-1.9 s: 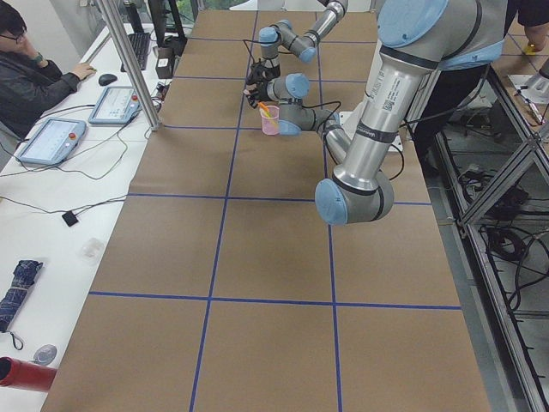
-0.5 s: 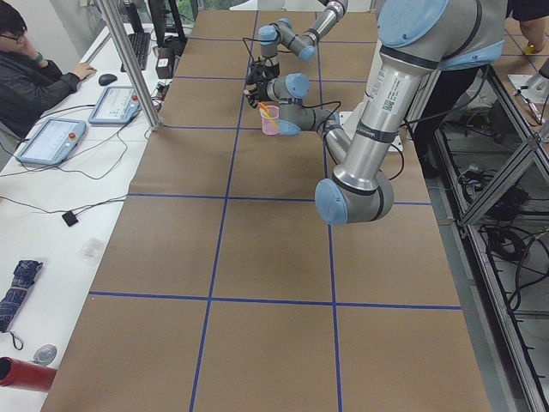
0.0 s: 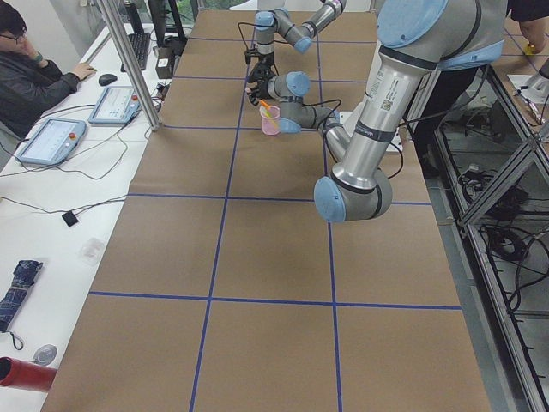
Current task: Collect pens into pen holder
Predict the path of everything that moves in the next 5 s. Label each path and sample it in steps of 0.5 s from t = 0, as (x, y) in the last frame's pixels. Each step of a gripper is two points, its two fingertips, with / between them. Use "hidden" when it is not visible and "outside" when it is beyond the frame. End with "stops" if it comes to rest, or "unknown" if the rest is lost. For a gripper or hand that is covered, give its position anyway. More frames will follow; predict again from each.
orange pen: (266, 106) (267, 108) (269, 110) (270, 113) (272, 115) (273, 120) hidden hidden hidden hidden hidden
purple pen: hidden hidden (260, 76) (260, 76) (261, 75) (257, 72) (252, 68) (245, 62) (254, 75) (259, 86) (262, 97)
robot's left gripper: (249, 95)/(251, 92) (247, 97)/(249, 94) (253, 99)/(255, 96) (256, 104)/(258, 101) (257, 106)/(258, 103) (256, 106)/(262, 96) (253, 105)/(263, 88) (240, 114)/(248, 97) (229, 130)/(236, 111) (225, 144)/(232, 126) (225, 147)/(232, 129)
robot's right gripper: (269, 90)/(268, 89) (263, 85)/(263, 83) (262, 82)/(261, 80) (261, 80)/(261, 79) (261, 79)/(260, 78) (258, 76)/(257, 75) (249, 71)/(248, 70) (241, 63)/(240, 62) (246, 75)/(245, 74) (260, 97)/(258, 96) (262, 104)/(260, 103)

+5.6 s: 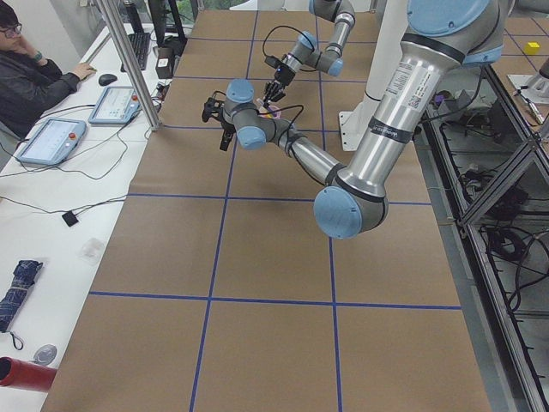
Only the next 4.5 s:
robot's left gripper: (224, 149)/(231, 130) (224, 149)/(231, 130) (220, 149)/(227, 129) (197, 164)/(206, 144) (193, 204)/(208, 183) (203, 254)/(219, 232) (202, 280)/(215, 253) (203, 300)/(216, 270) (208, 306)/(220, 275) (209, 311)/(221, 280)
robot's right gripper: (264, 109)/(262, 107) (268, 105)/(260, 100) (264, 91)/(255, 86) (249, 66)/(244, 60) (248, 46)/(247, 38) (246, 38)/(247, 29) (249, 21)/(251, 12) (257, 12)/(259, 6) (261, 12)/(264, 6) (264, 11)/(266, 5)

